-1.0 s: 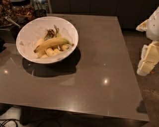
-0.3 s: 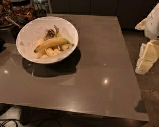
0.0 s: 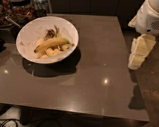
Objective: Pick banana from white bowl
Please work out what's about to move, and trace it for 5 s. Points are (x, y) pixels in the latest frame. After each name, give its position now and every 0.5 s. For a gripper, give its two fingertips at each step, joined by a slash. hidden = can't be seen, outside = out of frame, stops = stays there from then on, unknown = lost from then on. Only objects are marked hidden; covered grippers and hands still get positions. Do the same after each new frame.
robot gripper: (132, 67)/(129, 25) (120, 59)/(117, 21) (110, 53)/(108, 18) (97, 50)/(95, 16) (85, 48)/(83, 16) (79, 47)/(77, 15) (73, 43)/(70, 13) (64, 39)/(60, 13) (57, 37)/(52, 16) (56, 39)/(52, 23) (55, 40)/(52, 27)

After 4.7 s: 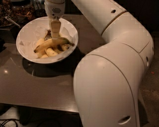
yellow banana: (53, 43) (53, 43) (53, 43) (53, 43) (53, 43) (53, 43) (55, 44) (56, 45) (55, 45) (52, 46) (48, 49)
robot gripper: (55, 40)/(52, 25) (55, 41)/(52, 27) (56, 43)/(54, 31) (58, 45)/(57, 35) (58, 45)/(58, 37) (58, 45)/(58, 37) (60, 45)/(60, 37) (62, 46)/(61, 37) (61, 46)/(60, 37) (58, 46)/(57, 37) (55, 49)/(53, 38)

